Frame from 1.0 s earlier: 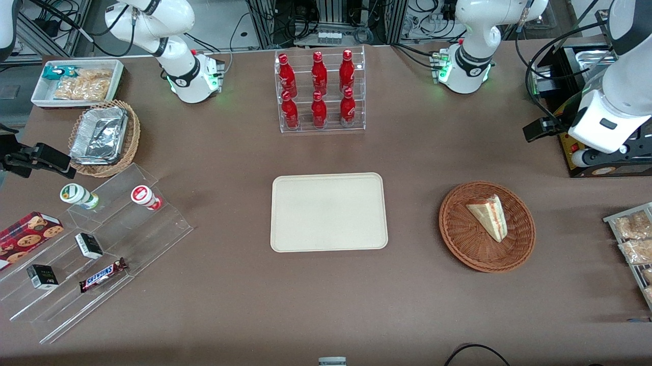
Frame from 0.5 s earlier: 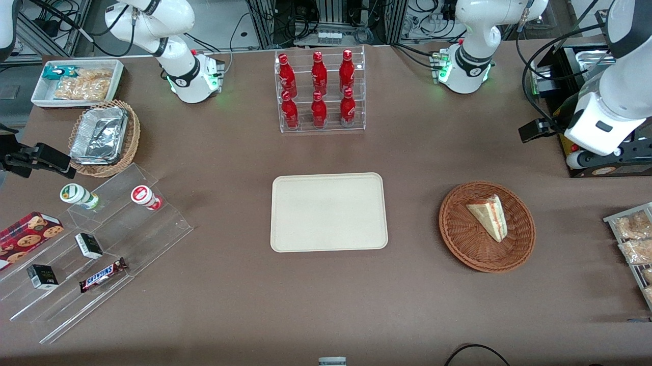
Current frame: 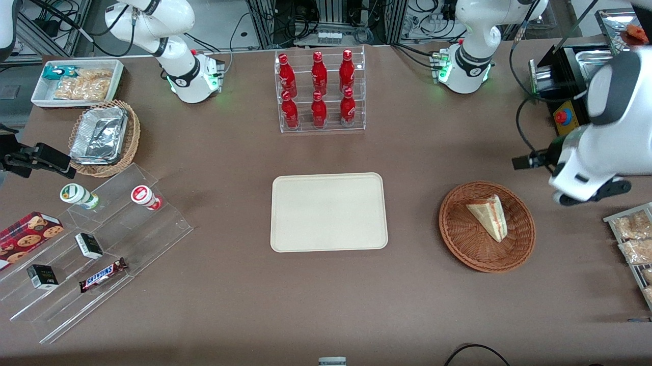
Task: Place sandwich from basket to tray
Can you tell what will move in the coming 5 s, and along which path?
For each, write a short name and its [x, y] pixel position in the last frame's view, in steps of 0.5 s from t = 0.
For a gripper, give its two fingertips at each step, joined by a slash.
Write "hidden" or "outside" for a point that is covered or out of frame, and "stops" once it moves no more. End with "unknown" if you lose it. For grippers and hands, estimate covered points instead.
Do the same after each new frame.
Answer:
triangular sandwich: [489, 217] [489, 217] [489, 217] [489, 217] [489, 217] [489, 217] [478, 225] [421, 222] [358, 210] [336, 207] [334, 203]
gripper: [518, 163]/[555, 153] [496, 207]/[525, 195] [481, 214]/[506, 201] [478, 217]/[502, 202] [480, 219]/[502, 203] [480, 218]/[497, 204] [480, 219]/[484, 216] [414, 213]/[420, 211] [355, 195]/[361, 194] [334, 196]/[340, 195] [326, 204]/[348, 199]

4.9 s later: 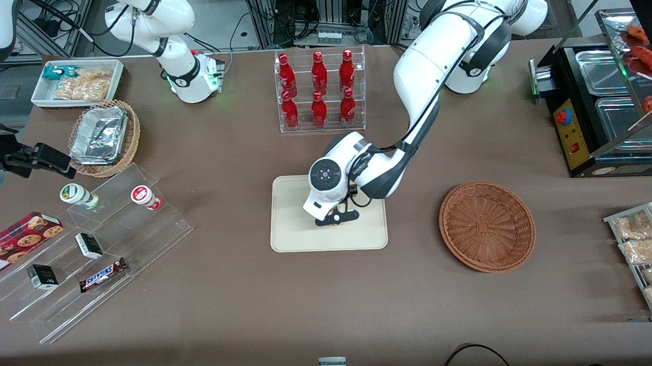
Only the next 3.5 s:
gripper: [326, 201]/[345, 197] [338, 216]/[367, 209] [411, 202]/[445, 195] [510, 171]/[549, 166] [537, 130]/[581, 123] [541, 122]/[586, 117] [541, 123]/[585, 117] [547, 123]/[590, 117]

